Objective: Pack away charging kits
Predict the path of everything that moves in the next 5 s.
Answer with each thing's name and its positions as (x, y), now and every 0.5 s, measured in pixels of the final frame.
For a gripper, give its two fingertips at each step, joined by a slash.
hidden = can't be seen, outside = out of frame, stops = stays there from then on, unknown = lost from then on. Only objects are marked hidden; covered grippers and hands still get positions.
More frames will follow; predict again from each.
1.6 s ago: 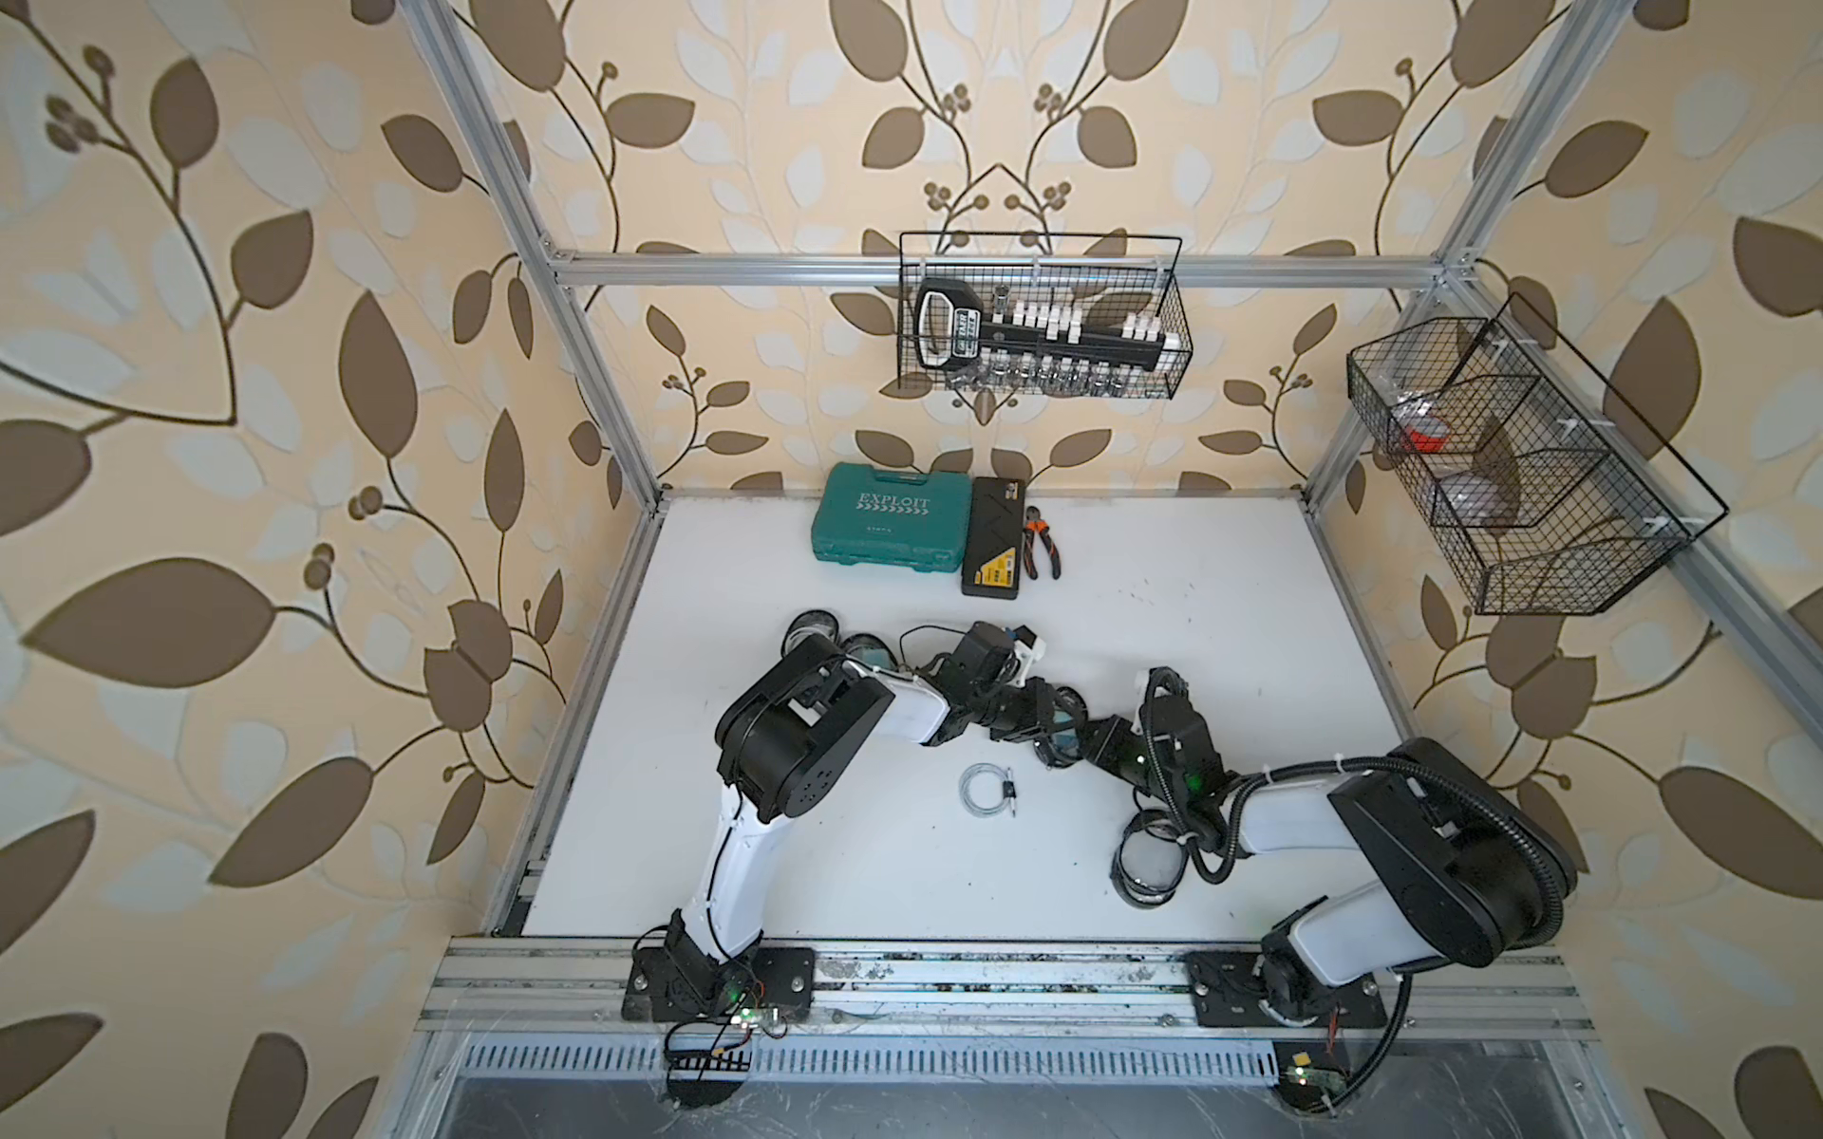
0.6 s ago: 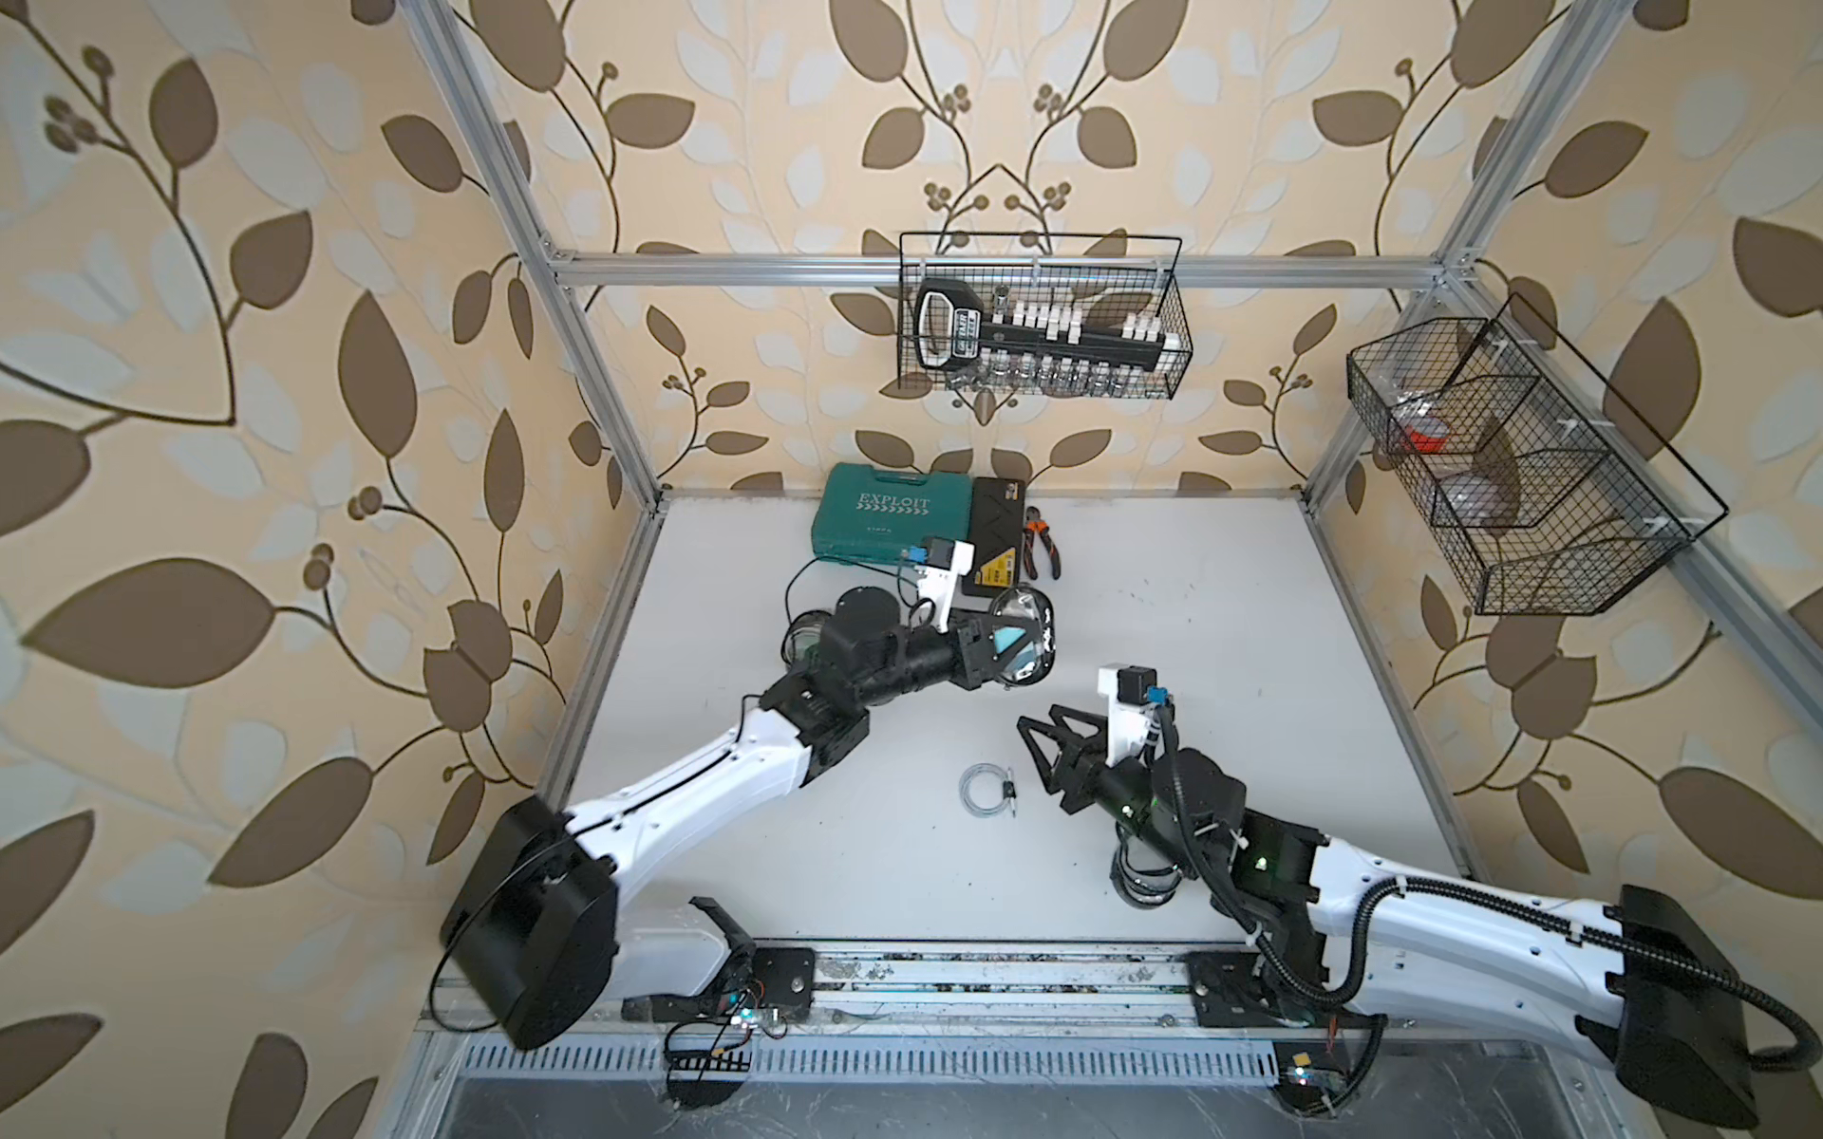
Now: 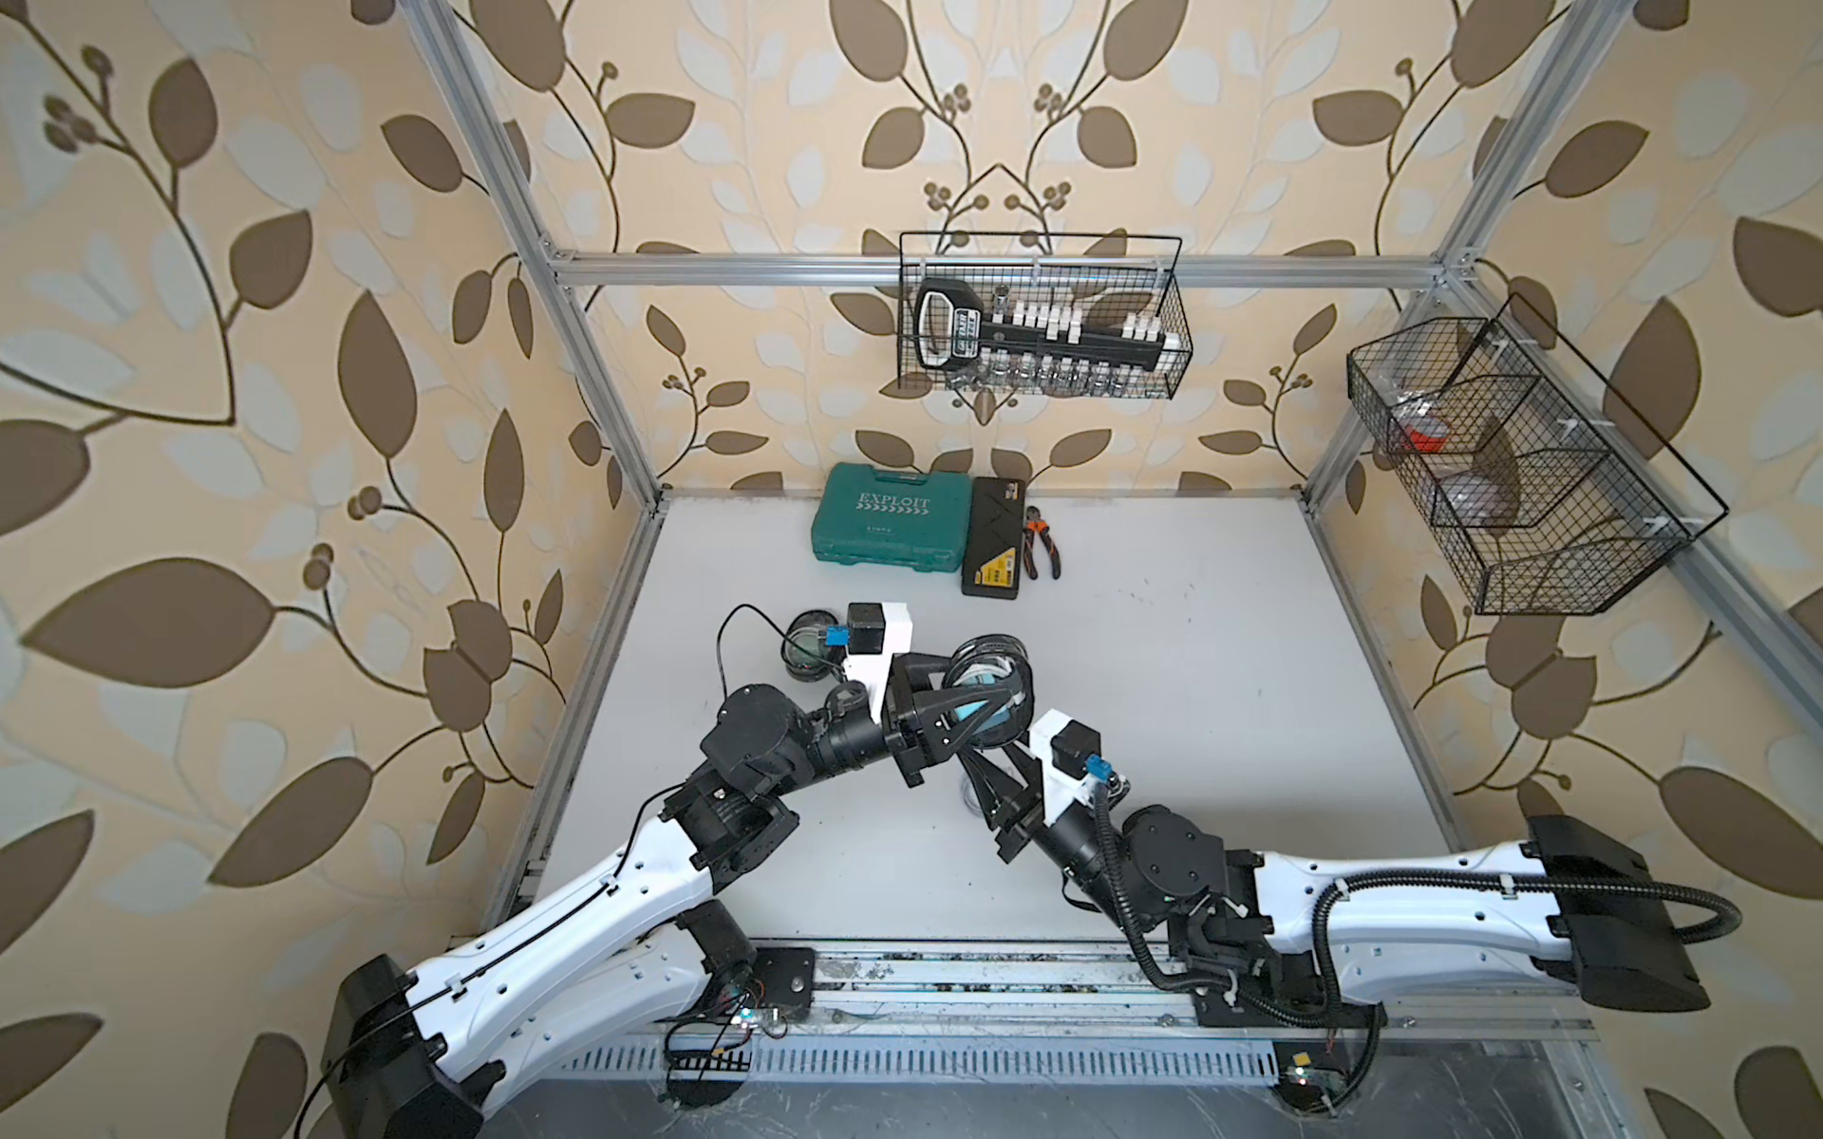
black oval zip case with charger inside: (988, 689) (985, 680) (981, 671) (976, 670) (970, 672) (968, 671) (980, 667) (992, 664) (1006, 654) (1015, 646) (1019, 640)
robot's left gripper: (995, 665)/(1004, 686) (991, 651)/(1002, 671) (989, 646)/(1001, 665) (979, 649)/(992, 666) (969, 650)/(981, 666) (961, 648)/(972, 665) (969, 656)/(980, 672) (1002, 647)/(1013, 663) (1014, 649)/(1026, 666) (1027, 637)/(1039, 655) (1031, 635)/(1048, 659)
robot's right gripper: (957, 744)/(981, 723) (966, 727)/(976, 720) (970, 719)/(971, 718) (979, 722)/(980, 722) (995, 711)/(995, 711) (984, 692)/(985, 692) (1011, 676)/(1012, 676) (1036, 649)/(1036, 648) (1032, 617)/(1033, 617) (1035, 598)/(1035, 597) (1040, 593)/(1041, 593)

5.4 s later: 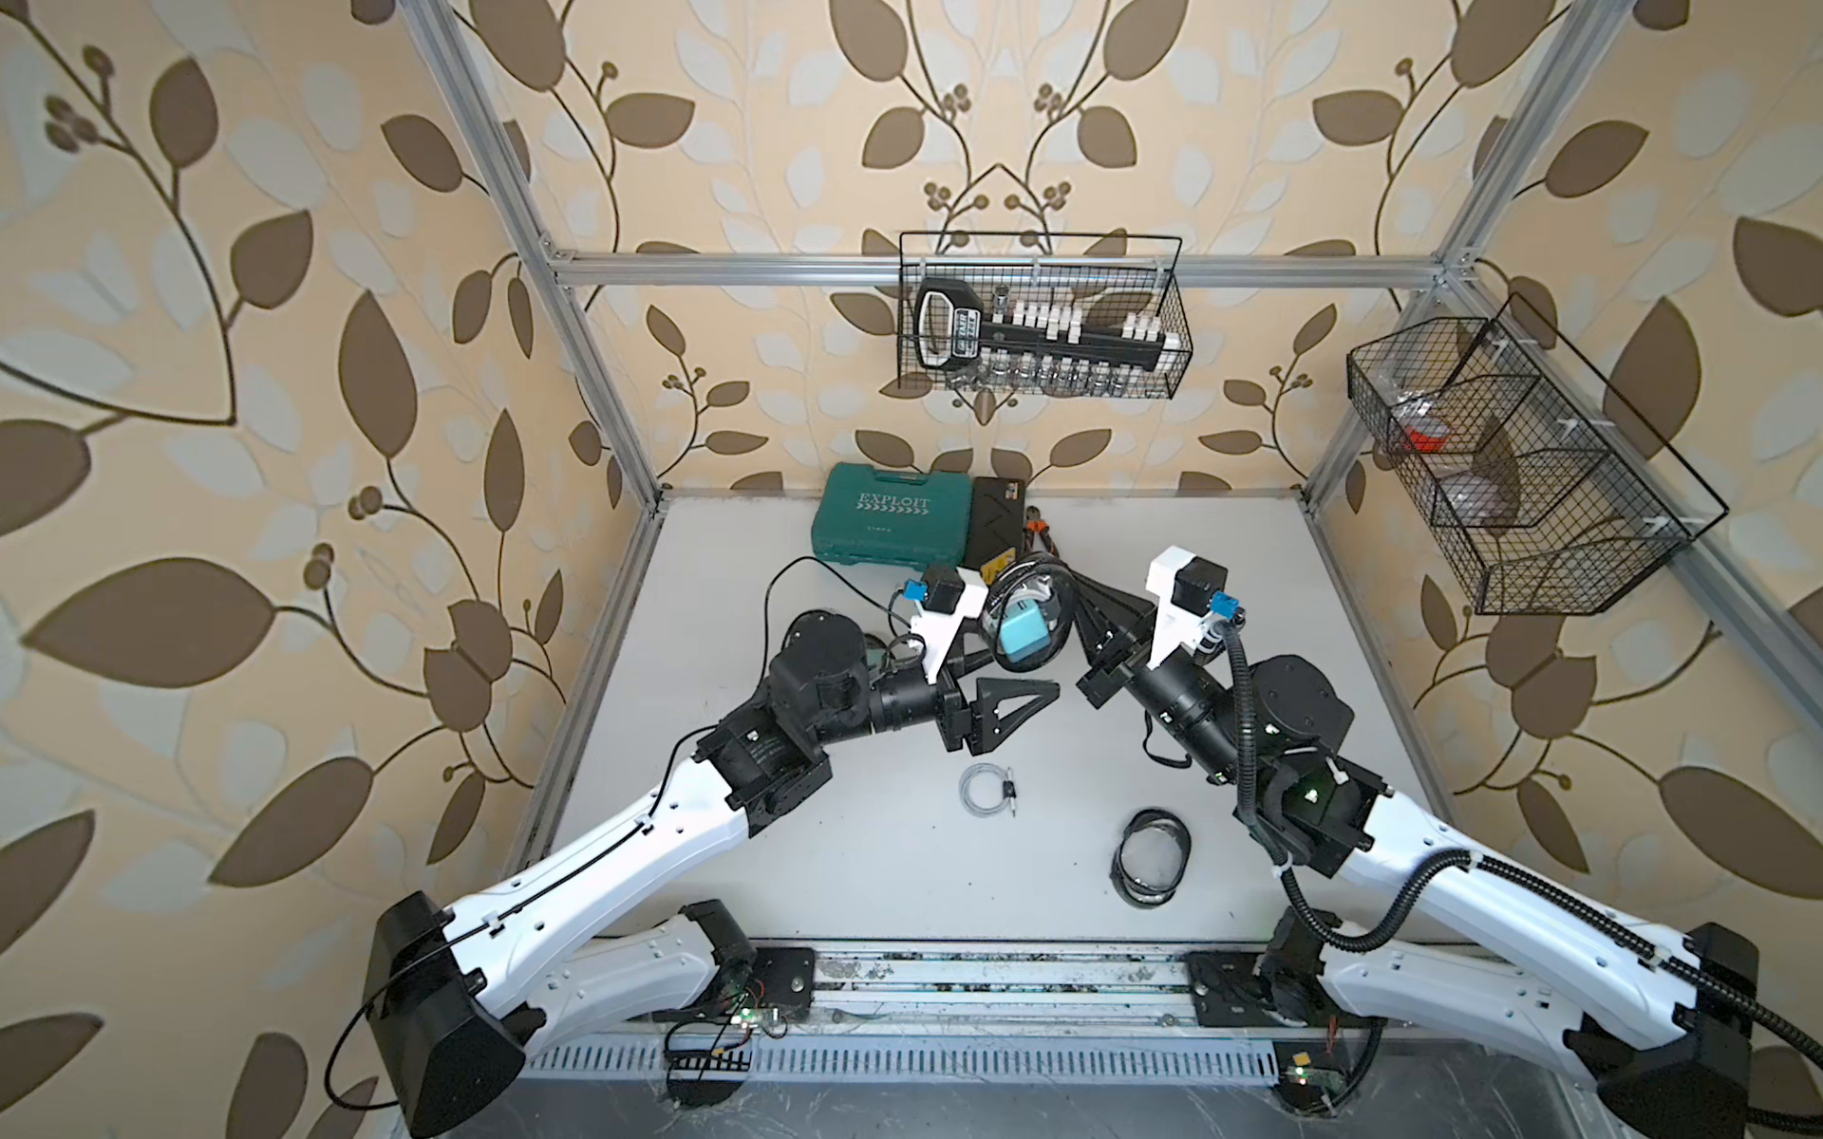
black oval zip case with charger inside: (1025, 615) (1018, 613) (1011, 612) (1007, 613) (999, 618) (996, 630) (995, 644) (997, 658) (1008, 658) (1013, 684) (1014, 698)
robot's left gripper: (1026, 639)/(1056, 688) (997, 597)/(1029, 651) (996, 583)/(1022, 630) (991, 594)/(1019, 643) (1000, 609)/(1009, 627) (1003, 611)/(1016, 627) (996, 639)/(1010, 653) (997, 663)/(1012, 675) (1010, 667)/(1025, 680) (1018, 694)/(1032, 706) (1021, 708)/(1035, 719)
robot's right gripper: (1061, 579)/(1061, 579) (1056, 587)/(1056, 587) (1043, 593)/(1043, 593) (1038, 593)/(1039, 593) (1032, 593)/(1032, 593) (1045, 586)/(1045, 585) (1043, 599)/(1043, 598) (1035, 610)/(1036, 609) (1037, 604)/(1037, 603) (1041, 633)/(1041, 633) (1032, 648)/(1032, 648)

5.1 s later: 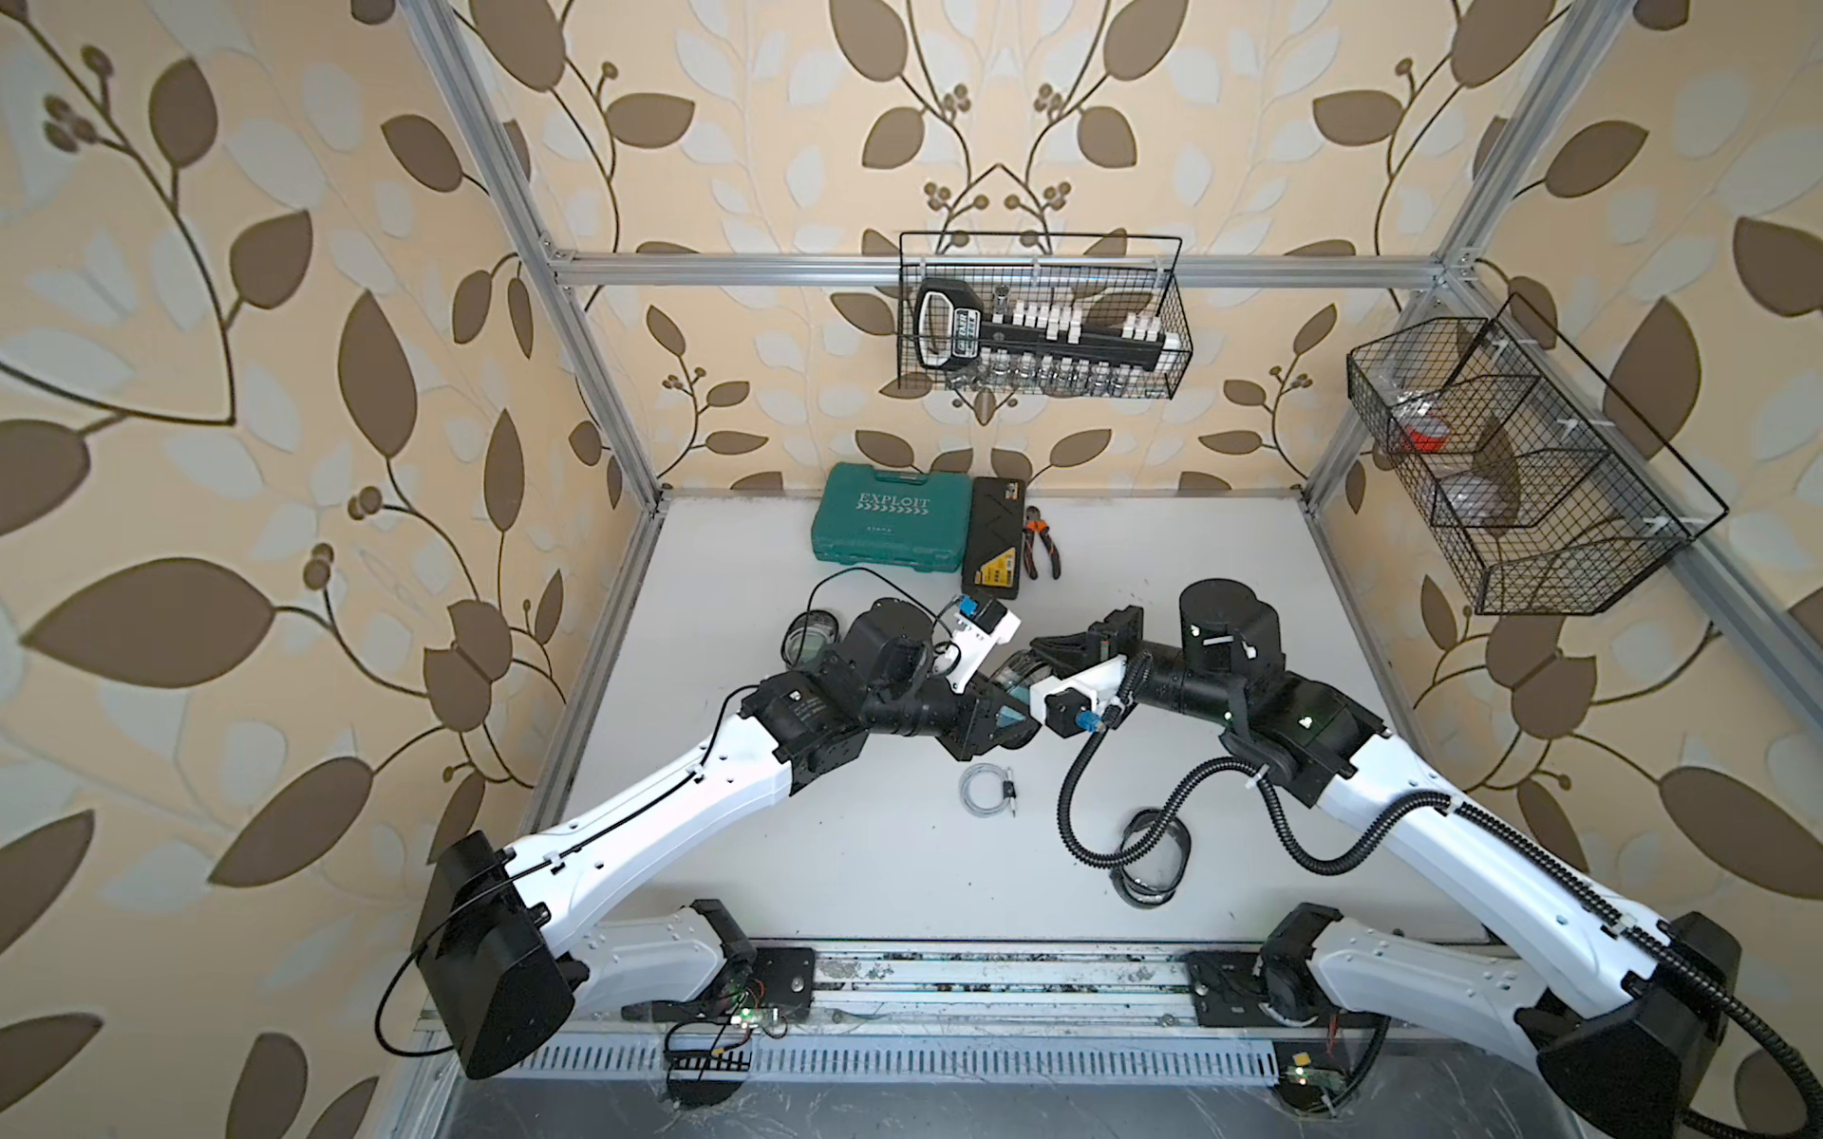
black oval zip case with charger inside: (1014, 700) (966, 661) (991, 658) stops
black-rimmed clear oval zip case: (1151, 857) (1151, 857) (1151, 857) (1151, 857) (1151, 857) (1151, 857) (1151, 857) (1150, 856) (1145, 849) (1132, 834) (1070, 792)
robot's left gripper: (1022, 708)/(1036, 720) (966, 670)/(983, 669) (1004, 667)/(1017, 660) (957, 682)/(1006, 656) (893, 657)/(950, 627) (960, 732)/(1031, 751) (1113, 833)/(1174, 895) (1148, 829)/(1209, 891) (1145, 832)/(1172, 861) (1148, 830)/(1157, 838) (1092, 766)/(1095, 768)
robot's right gripper: (1030, 649)/(1030, 648) (1045, 727)/(1080, 649) (1104, 633)/(1172, 629) (1115, 638)/(1179, 658) (1164, 636)/(1220, 676) (1255, 656)/(1306, 709) (1281, 676)/(1325, 735) (1282, 681)/(1324, 740) (1282, 679)/(1324, 738) (1283, 678)/(1324, 737) (1216, 664)/(1260, 709)

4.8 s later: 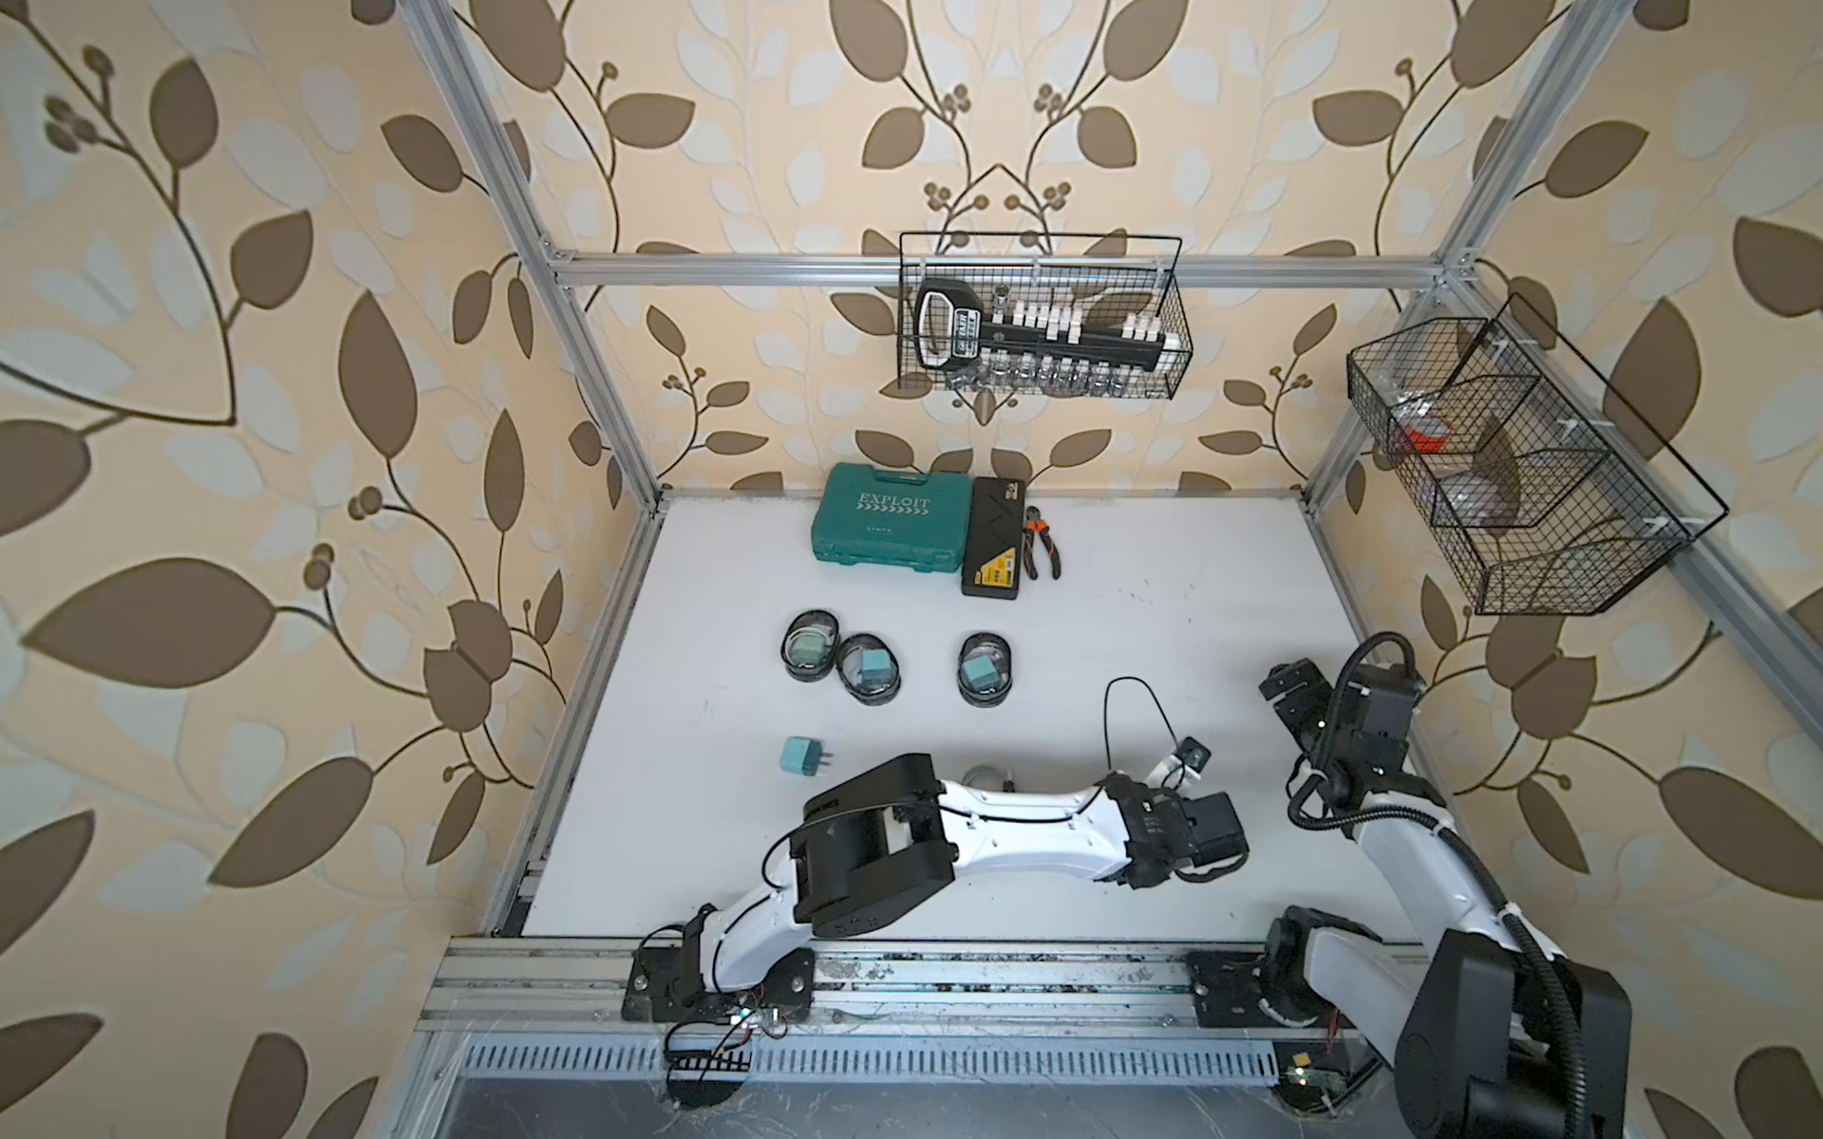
black-rimmed clear oval zip case: (1125, 817) (986, 753) (894, 724) (887, 736) (903, 737) (917, 743) (931, 749) (936, 747) stops
coiled white cable: (988, 789) (988, 789) (988, 789) (988, 789) (982, 782) (965, 764) (949, 746) stops
robot's left gripper: (1131, 808)/(1134, 810) (977, 710)/(980, 711) (861, 716)/(864, 716) (879, 707)/(882, 707) (903, 708)/(905, 708) (928, 718)/(931, 719) (935, 722)/(937, 723) stops
robot's right gripper: (1277, 671)/(1318, 728) (1068, 692)/(1114, 710) (1001, 765)/(1037, 770) (1004, 778)/(1021, 779) (1025, 768)/(1025, 768) (982, 716)/(984, 716) (976, 731)/(977, 731) (971, 738)/(972, 738) (976, 729)/(977, 729) (967, 726)/(968, 727) (955, 724)/(974, 728)

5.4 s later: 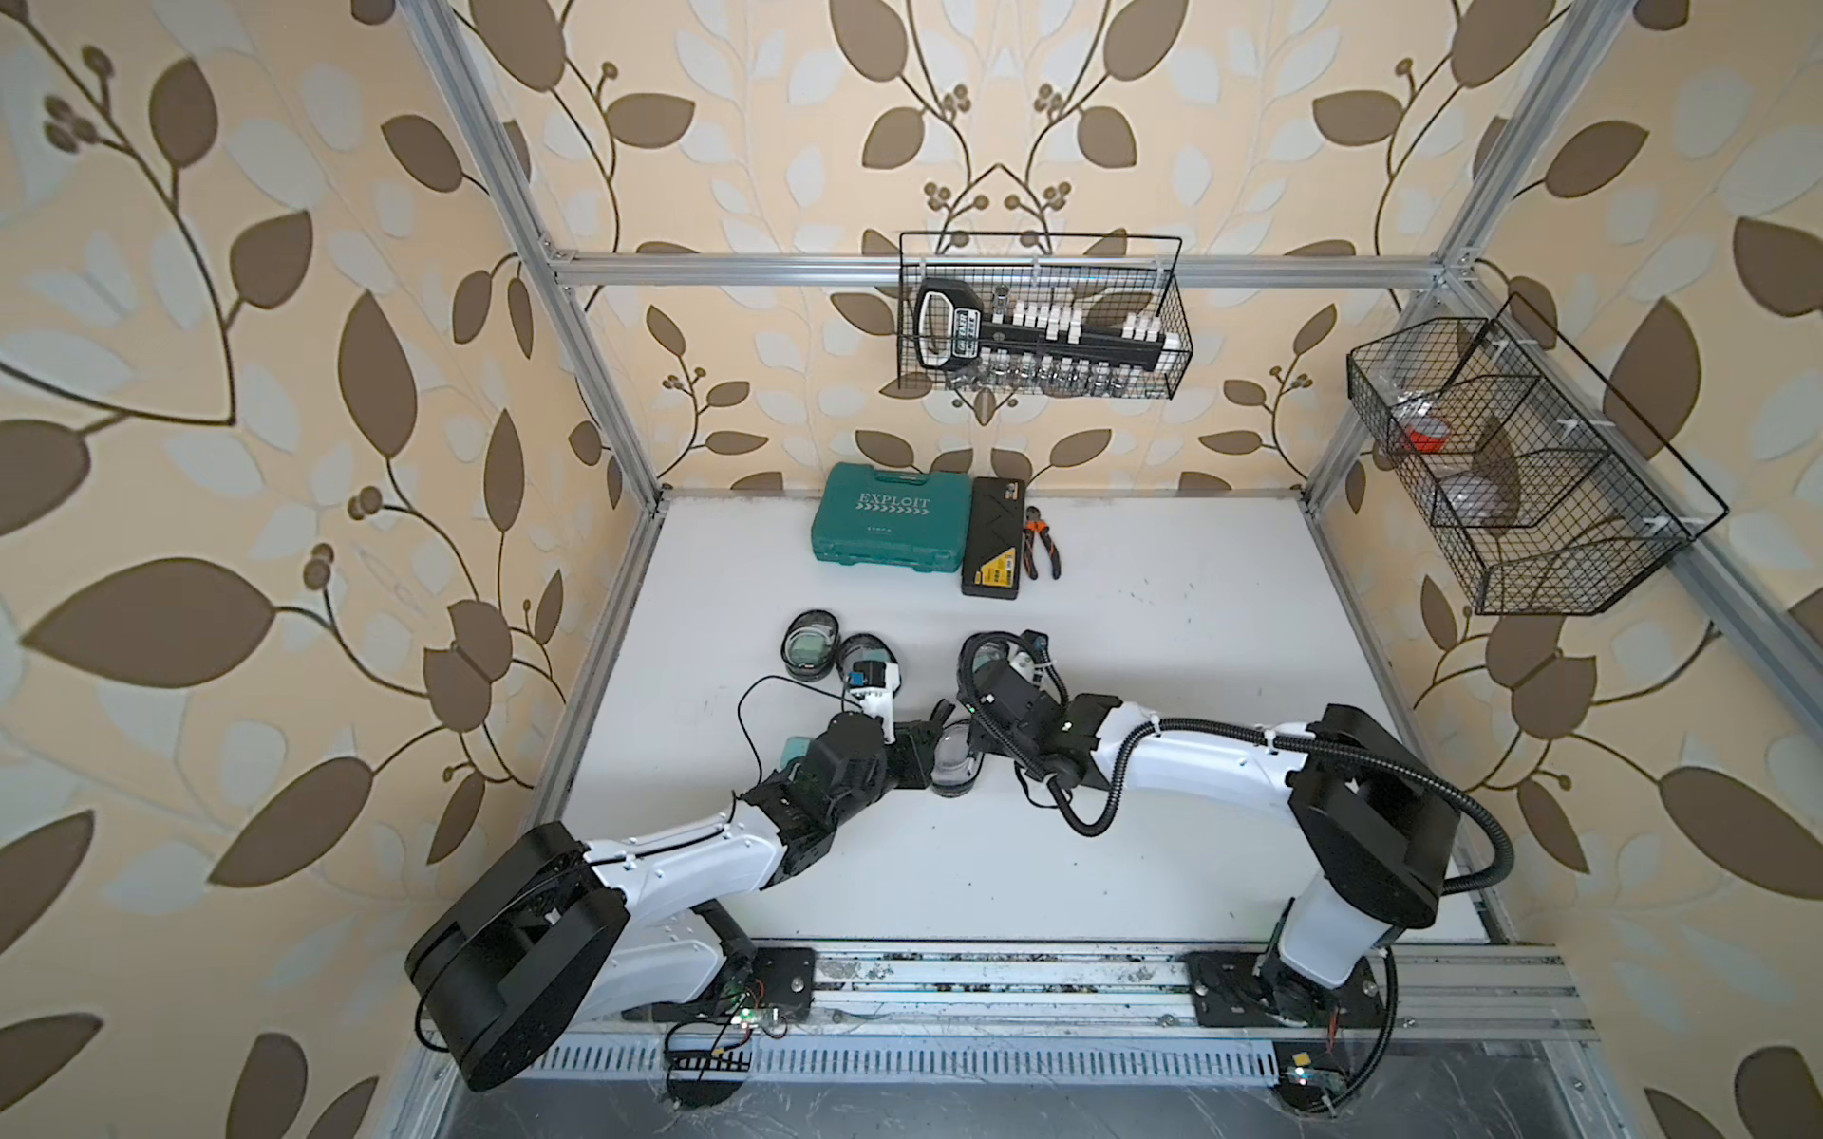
black-rimmed clear oval zip case: (951, 755) (943, 747) (929, 739) (904, 719) (886, 705) (864, 705) (816, 666) (799, 665) (757, 669) (796, 690) (857, 715)
coiled white cable: (954, 757) (947, 751) (935, 746) (910, 720) (891, 706) (866, 708) (816, 668) (799, 668) hidden hidden hidden
teal charger plug: (803, 755) (803, 755) (803, 755) hidden (803, 755) hidden (803, 755) (803, 755) (790, 761) (839, 752) (906, 738)
robot's left gripper: (937, 727)/(939, 727) (926, 717)/(928, 717) (926, 714)/(928, 714) (860, 684)/(862, 683) (817, 661)/(819, 660) (845, 703)/(847, 703) (788, 647)/(790, 646) (753, 649)/(756, 648) (755, 652)/(757, 650) (755, 651)/(757, 650) (777, 655)/(779, 654)
robot's right gripper: (976, 713)/(1010, 721) (989, 713)/(1004, 716) (955, 740)/(968, 741) (945, 704)/(974, 706) (922, 711)/(966, 705) (900, 699)/(941, 693) (909, 727)/(958, 698) (824, 791)/(866, 742) (773, 788)/(807, 745) (775, 777)/(794, 753) (844, 797)/(861, 777)

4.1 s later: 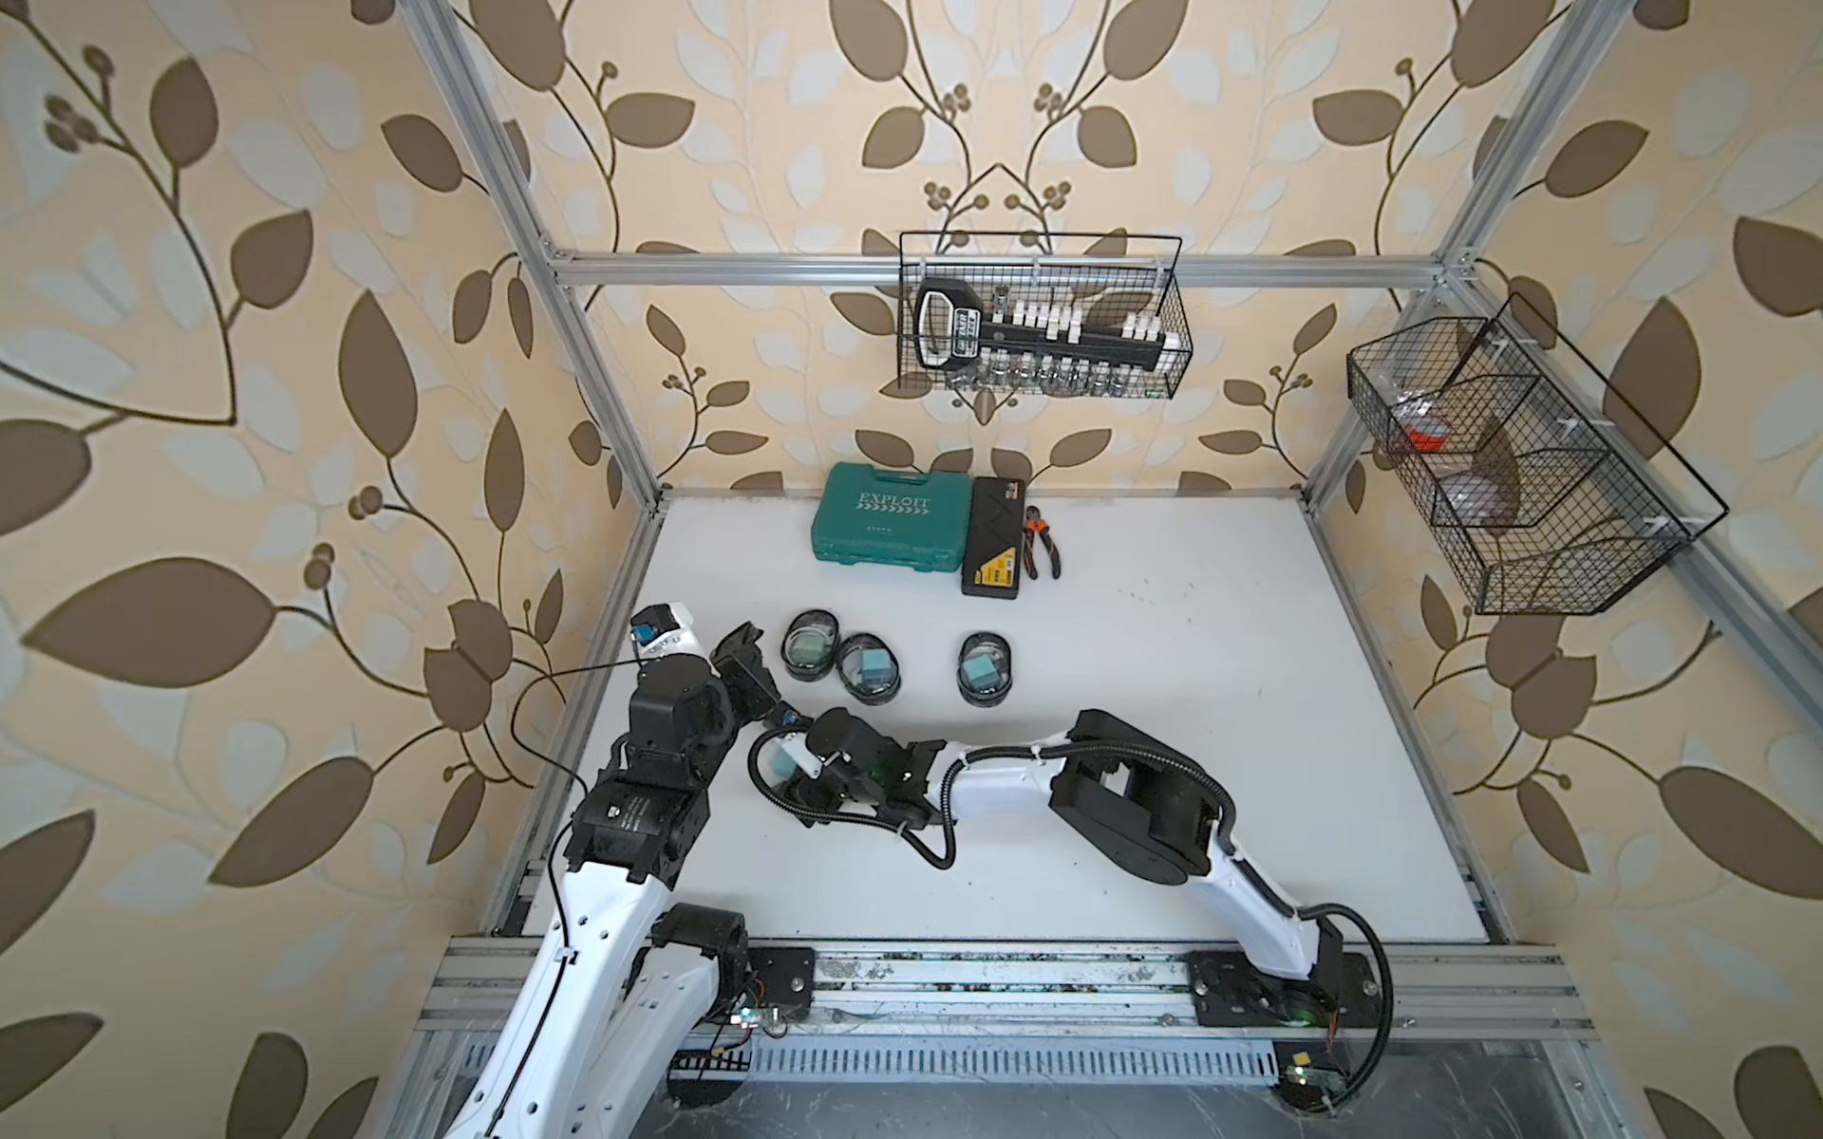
black-rimmed clear oval zip case: (746, 669) (808, 695) (870, 720) (931, 746) (952, 751) (973, 756) (994, 760) stops
coiled white cable: hidden hidden hidden (934, 746) (955, 753) (976, 759) (997, 766) stops
teal charger plug: (786, 763) (853, 749) (919, 735) (986, 720) hidden hidden hidden hidden (1006, 749) stops
robot's left gripper: (754, 651)/(756, 650) (756, 651)/(758, 650) (789, 665)/(791, 663) (902, 714)/(904, 714) (963, 730)/(964, 729) (972, 725)/(974, 724) (981, 732)/(983, 731) (984, 730)/(986, 729) (963, 736)/(1005, 721) (925, 732)/(979, 716) (928, 753)/(988, 738)
robot's right gripper: (772, 790)/(804, 748) (779, 776)/(795, 755) (862, 801)/(879, 781) (972, 731)/(994, 723) (1008, 743)/(1031, 745) (995, 747)/(1019, 749) (988, 745)/(1011, 746) (987, 748)/(1025, 748) (1021, 721)/(1060, 724) (1007, 719)/(1046, 720) (1020, 738)/(1021, 738)

